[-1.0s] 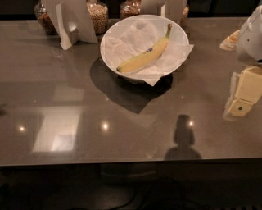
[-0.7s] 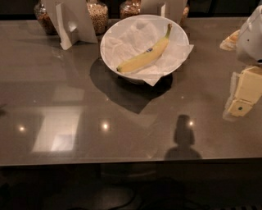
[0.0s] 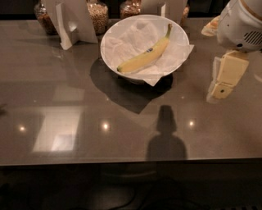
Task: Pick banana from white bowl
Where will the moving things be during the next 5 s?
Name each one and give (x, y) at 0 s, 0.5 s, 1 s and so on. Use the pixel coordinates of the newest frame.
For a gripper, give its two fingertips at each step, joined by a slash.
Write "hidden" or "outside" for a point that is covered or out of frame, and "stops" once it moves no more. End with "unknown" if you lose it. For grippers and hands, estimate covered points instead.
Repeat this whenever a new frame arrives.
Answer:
robot gripper: (202, 32)/(212, 101) (175, 16)/(187, 82) (152, 9)/(166, 69) (137, 6)/(154, 63) (136, 9)/(157, 64) (138, 18)/(160, 62) (145, 34)/(158, 55) (148, 46)/(154, 58) (147, 51)/(154, 65) (145, 48)/(156, 68) (142, 42)/(153, 66)

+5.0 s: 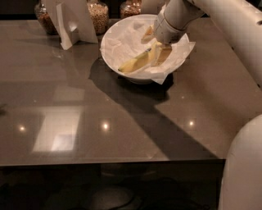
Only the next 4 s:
robot gripper: (142, 42)/(153, 66) (140, 37)/(152, 60) (140, 36)/(151, 59) (138, 44)/(150, 65) (139, 49)/(149, 66) (139, 51)/(148, 65) (140, 53)/(148, 65) (140, 52)/(148, 63) (141, 49)/(149, 60)

